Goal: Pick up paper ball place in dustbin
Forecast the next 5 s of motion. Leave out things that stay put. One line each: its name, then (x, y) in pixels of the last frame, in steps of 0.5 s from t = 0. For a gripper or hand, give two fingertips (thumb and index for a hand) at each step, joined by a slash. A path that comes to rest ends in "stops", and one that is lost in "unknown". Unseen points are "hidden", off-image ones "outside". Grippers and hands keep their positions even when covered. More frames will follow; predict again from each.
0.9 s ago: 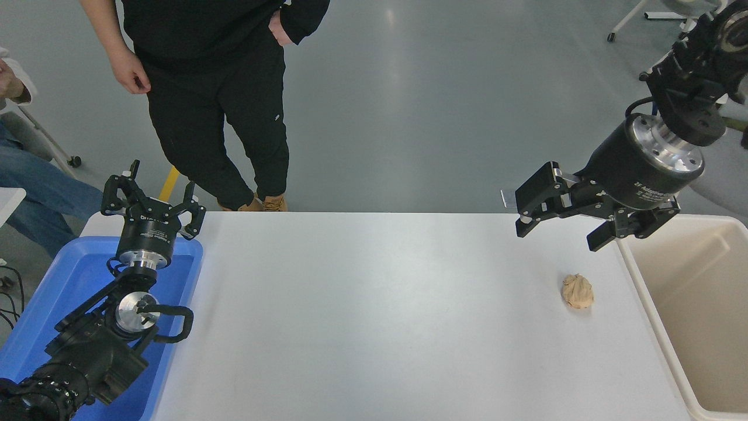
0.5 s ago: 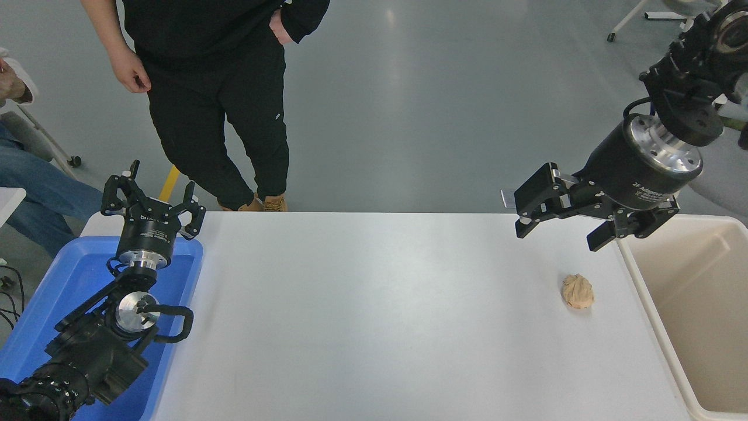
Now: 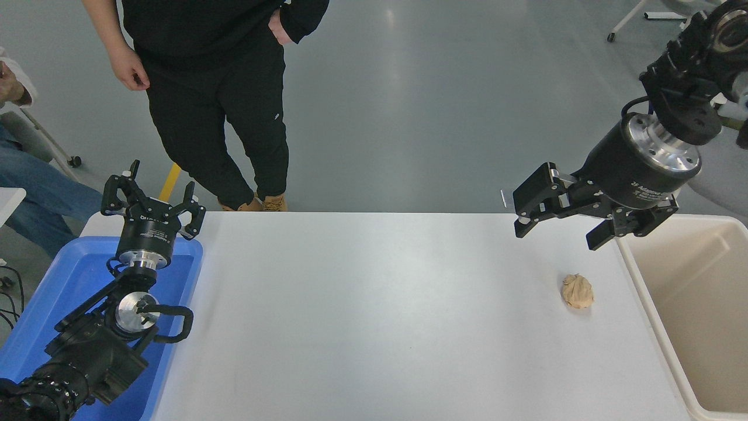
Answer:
crumpled brown paper ball: (577, 292) (577, 292) (577, 292) (577, 292) (577, 292) (577, 292) (577, 292) (577, 294) hidden hidden (581, 169)
standing person's left hand (as seen): (148, 84)/(140, 90) (149, 83)/(141, 90) (150, 88)/(142, 94) (147, 89)/(139, 96) (131, 88)/(123, 95) (128, 93)/(120, 100) (127, 87)/(120, 95) (135, 85)/(127, 94) (132, 87)/(125, 94) stops
standing person's right hand (as seen): (271, 26)/(283, 46) (271, 25)/(281, 45) (274, 23)/(284, 43) (264, 17)/(276, 36) (251, 10)/(265, 28) (250, 9)/(264, 26) (252, 9)/(266, 27) (252, 9)/(266, 27) (251, 9)/(264, 28) (250, 9)/(262, 27) (245, 7)/(258, 25)
seated person's hand: (6, 71)/(1, 64) (9, 90)/(1, 102) (8, 87)/(1, 98) stops
robot's right gripper: (522, 234)/(589, 246) (516, 232)/(583, 242) (515, 228)/(579, 238) (516, 236)/(579, 248) (539, 239)/(592, 255) (573, 243)/(620, 262) (563, 264)/(606, 285) (565, 277)/(607, 301) (587, 293)/(588, 293) (583, 271)/(583, 271) (579, 177)/(579, 177)

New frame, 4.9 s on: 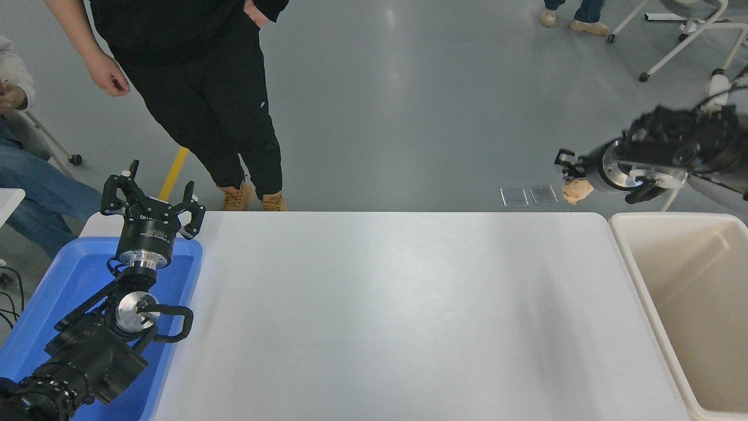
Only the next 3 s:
crumpled brown paper ball: (577, 187) (593, 113) (663, 113) (710, 203) (697, 282) (677, 338) hidden
standing person's left hand (as seen): (129, 89)/(120, 96) (129, 90)/(120, 97) (140, 96)/(133, 105) (188, 93)/(182, 104) (264, 93)/(257, 102) (344, 101)/(336, 109) (404, 131)/(395, 138)
robot's right gripper: (580, 201)/(580, 201) (589, 105)/(589, 105) (655, 99)/(655, 99) (736, 188)/(736, 188) (710, 286)/(719, 300) (704, 284)/(731, 330) (641, 197)/(671, 236)

